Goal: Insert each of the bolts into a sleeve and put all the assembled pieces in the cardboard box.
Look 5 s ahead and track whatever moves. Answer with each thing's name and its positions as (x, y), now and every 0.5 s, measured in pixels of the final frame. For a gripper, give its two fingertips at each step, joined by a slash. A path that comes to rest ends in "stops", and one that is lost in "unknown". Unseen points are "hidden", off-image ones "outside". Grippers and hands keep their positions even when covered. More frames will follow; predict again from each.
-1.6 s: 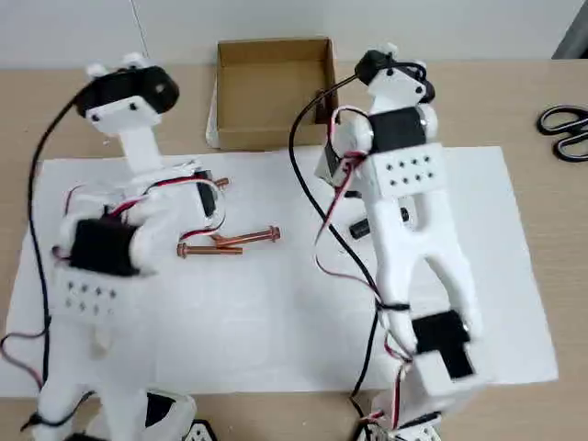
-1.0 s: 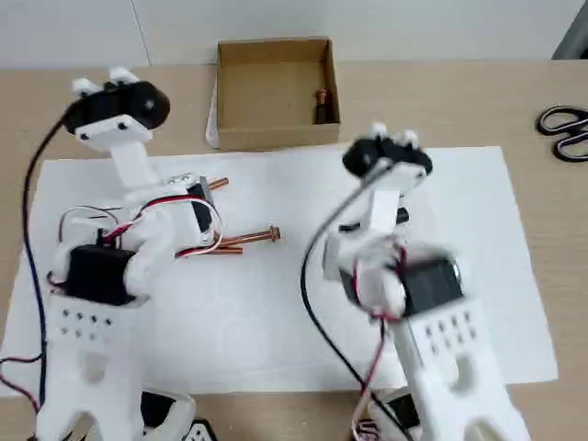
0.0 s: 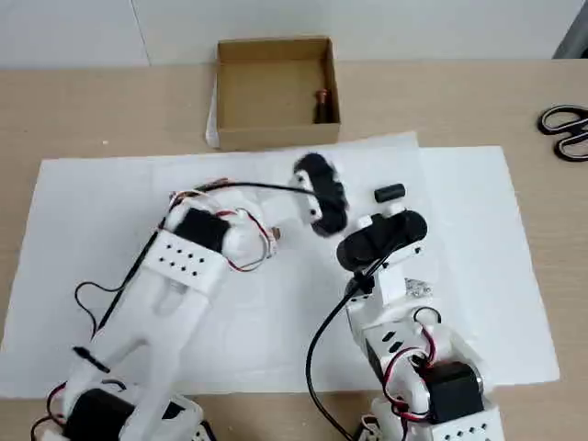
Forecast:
copper bolt: (247, 238) (247, 238) (247, 238) hidden hidden hidden hidden hidden hidden (285, 124) (248, 126)
left gripper: (222, 211)/(230, 243) (232, 209)/(238, 239) (242, 207)/(247, 236) (248, 210)/(252, 237) (252, 216)/(256, 242) (256, 222)/(260, 246) (260, 226)/(263, 244) (265, 220)/(267, 231) (276, 167)/(281, 176) (275, 108)/(287, 115) (232, 96)/(254, 98)
right gripper: (355, 284)/(377, 279) (361, 282)/(383, 278) (368, 280)/(390, 277) (370, 279)/(392, 277) (370, 279)/(392, 277) (370, 279)/(392, 277) (370, 279)/(392, 277) (370, 278)/(392, 275) (370, 273)/(392, 270) (367, 265)/(389, 262) (347, 254)/(370, 250)

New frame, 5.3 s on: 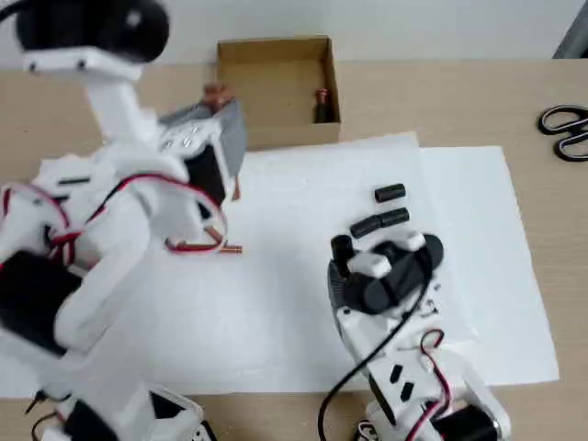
copper bolt: (225, 140) (187, 244) (211, 247) (235, 250) (255, 251) (258, 249) (257, 249) (267, 255) (266, 264) (280, 280) (283, 283)
black sleeve: (344, 254) (343, 257) (319, 271) (296, 284) (278, 294) (283, 288) (285, 286) (280, 296) (283, 290) hidden hidden
left gripper: (205, 101)/(231, 100) (165, 210)/(191, 208) (189, 217)/(214, 214) (212, 223)/(237, 220) (231, 227)/(256, 225) (234, 225)/(259, 222) (233, 224)/(259, 221) (245, 231)/(269, 229) (241, 244)/(266, 241) (260, 264)/(284, 265) (262, 264)/(287, 266)
right gripper: (333, 264)/(356, 257) (331, 267)/(355, 261) (309, 281)/(332, 271) (287, 294)/(309, 282) (270, 304)/(291, 289) (274, 300)/(296, 284) (275, 297)/(297, 282) (270, 305)/(291, 289) (273, 300)/(295, 285) (277, 298)/(298, 280) (277, 298)/(298, 280)

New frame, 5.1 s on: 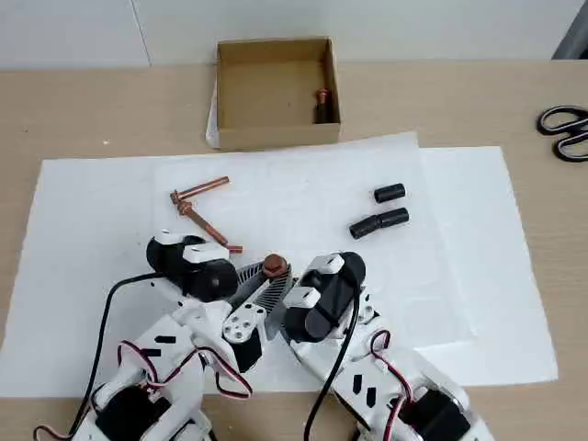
copper bolt: (283, 283) hidden hidden (305, 270) hidden hidden hidden hidden hidden (301, 104) (301, 106)
black sleeve: hidden hidden (289, 289) (306, 275) hidden hidden hidden hidden hidden hidden hidden
left gripper: (263, 264)/(288, 266) (256, 251)/(289, 257) (250, 239)/(290, 248) (214, 156)/(256, 153) (206, 102)/(250, 92) (212, 97)/(255, 90) (213, 104)/(253, 100) (212, 109)/(251, 106) (211, 113)/(249, 110) (209, 117)/(247, 115) (205, 124)/(243, 121)
right gripper: (277, 298)/(298, 280) (277, 297)/(298, 279) (276, 297)/(298, 278) (295, 282)/(317, 268) (325, 266)/(347, 258) (332, 216)/(353, 211) (325, 141)/(344, 138) (314, 111)/(332, 109) (301, 113)/(319, 110) (299, 114)/(317, 112) (312, 115)/(333, 114)

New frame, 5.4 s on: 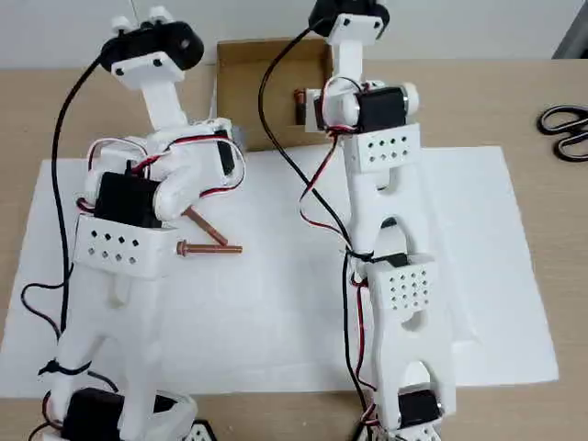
black sleeve: hidden (365, 227) (365, 227) (365, 227) (365, 227) (363, 227) (358, 224) (351, 218) (350, 218) (350, 218) (353, 214)
left gripper: (202, 129)/(240, 127) (216, 158)/(255, 159) (213, 172)/(252, 175) stops
right gripper: (323, 116)/(346, 116) (334, 153)/(358, 165) (345, 189)/(372, 204) (348, 204)/(373, 220) (340, 214)/(365, 229) (342, 219)/(366, 233) (347, 218)/(367, 230) (345, 215)/(360, 222) (344, 215)/(358, 221) (344, 215)/(358, 221) (346, 209)/(362, 216)

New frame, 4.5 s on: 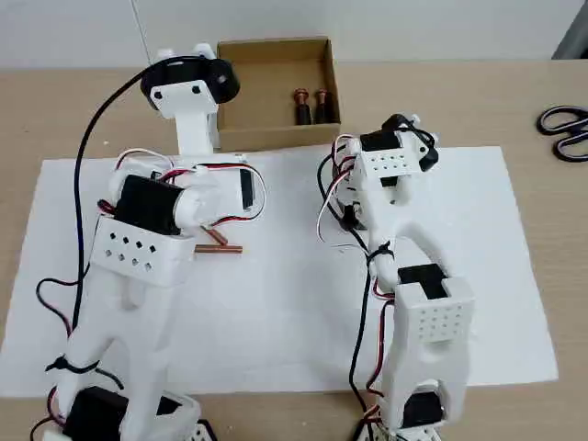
black sleeve: (350, 218) (353, 214) hidden hidden (423, 261) (429, 263) (433, 265) stops
left gripper: (212, 175)/(251, 177) (212, 175)/(251, 177) (205, 132)/(241, 123) (163, 138)/(193, 117) (163, 175)/(190, 154) (173, 205)/(197, 186) (173, 215)/(197, 196) (171, 217)/(196, 197) (169, 220)/(194, 198) (177, 232)/(201, 211) (178, 230)/(201, 211)
right gripper: (344, 215)/(358, 221) (346, 209)/(362, 216) (356, 206)/(374, 210) (380, 240)/(399, 243) (404, 252)/(424, 257) (419, 255)/(439, 262) (424, 257)/(443, 264) stops

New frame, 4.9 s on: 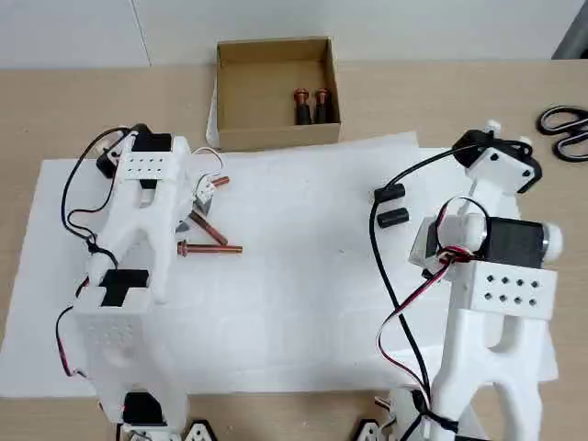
copper bolt: (202, 223) (202, 223) (203, 223) (198, 204) (204, 143) (178, 106) (192, 136) (216, 182) (241, 228) (248, 230) (255, 232)
black sleeve: (433, 266) (433, 266) (433, 266) hidden hidden (393, 286) (366, 285) (332, 283) (298, 282) stops
left gripper: (177, 232)/(201, 211) (180, 225)/(200, 209) (186, 221)/(198, 212) (180, 201)/(193, 191) (187, 133)/(201, 123) (150, 80)/(172, 73) (162, 111)/(186, 104) (188, 161)/(213, 154) (214, 211)/(240, 205) (221, 213)/(247, 207) (228, 214)/(254, 209)
right gripper: (424, 258)/(443, 266) (424, 258)/(443, 266) (424, 258)/(443, 266) (426, 261)/(446, 268) (424, 289)/(445, 294) (388, 290)/(413, 291) (352, 289)/(377, 286) (317, 289)/(342, 281) (283, 289)/(307, 277) stops

